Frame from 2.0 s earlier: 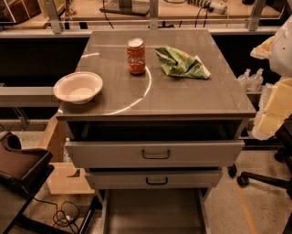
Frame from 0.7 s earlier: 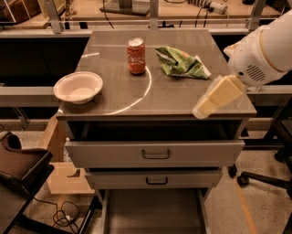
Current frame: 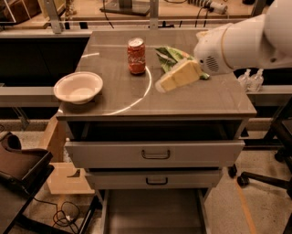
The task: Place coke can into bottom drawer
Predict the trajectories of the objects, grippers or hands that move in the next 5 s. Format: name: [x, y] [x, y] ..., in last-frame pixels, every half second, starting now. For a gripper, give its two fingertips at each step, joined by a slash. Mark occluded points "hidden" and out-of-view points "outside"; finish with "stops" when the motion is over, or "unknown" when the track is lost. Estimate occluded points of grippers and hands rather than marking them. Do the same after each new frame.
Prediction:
robot gripper with cream fingers: [158, 87]/[197, 35] [149, 71]/[194, 22] [149, 68]/[195, 18] [137, 71]/[183, 26] [124, 73]/[171, 35] [114, 75]/[161, 41] [109, 75]/[154, 43] [108, 74]/[152, 45] [107, 72]/[151, 46] [106, 70]/[150, 46] [105, 69]/[150, 48]

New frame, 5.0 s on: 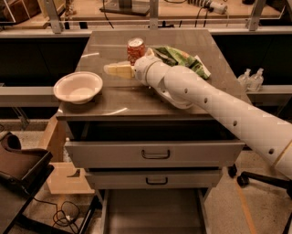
red coke can: [136, 56] [135, 56] [131, 57] [131, 57] [130, 57] [130, 55] [131, 52] [141, 46] [152, 40] [156, 58] [160, 76]
robot gripper with cream fingers: [105, 69]/[150, 48] [109, 68]/[147, 53] [117, 64]/[137, 56] [119, 62]/[136, 56] [120, 62]/[136, 56] [119, 61]/[135, 55] [120, 58]/[136, 52] [130, 54]/[148, 48] [140, 50]/[159, 43] [143, 70]/[164, 60] [146, 90]/[170, 77]

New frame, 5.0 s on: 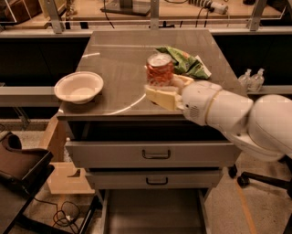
red coke can: [160, 76] [179, 112] [188, 146] [184, 158] [190, 177] [200, 200] [205, 223] [200, 228] [195, 225] [174, 216] [157, 210]
robot gripper with cream fingers: [146, 90]/[170, 77] [164, 126]/[189, 110] [176, 160]/[198, 143] [173, 171]/[193, 155] [180, 191]/[199, 174] [190, 214]/[208, 197] [195, 232]/[212, 219] [191, 232]/[207, 224] [186, 232]/[202, 221] [167, 227]/[181, 212] [150, 220]/[163, 205]

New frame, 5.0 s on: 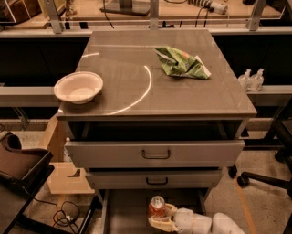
red coke can: [157, 210] [149, 208] [146, 207] [143, 210] [135, 217] [130, 222] [126, 223] [125, 223] [125, 223] [124, 226] [124, 228]
robot gripper with cream fingers: [150, 220]/[163, 205] [141, 218]/[155, 202] [138, 217]/[152, 200] [136, 218]/[149, 202] [128, 225]/[140, 207] [123, 231]/[135, 214] [120, 232]/[130, 215] [120, 232]/[130, 215] [119, 232]/[130, 216] [119, 232]/[129, 218] [119, 232]/[128, 220]

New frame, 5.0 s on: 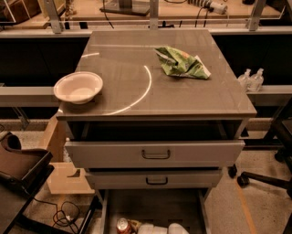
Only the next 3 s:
robot gripper with cream fingers: [119, 232]/[128, 220] [118, 232]/[127, 221] [117, 232]/[126, 221] [117, 232]/[126, 221] [116, 232]/[125, 222] [115, 232]/[126, 218] [113, 232]/[129, 214]

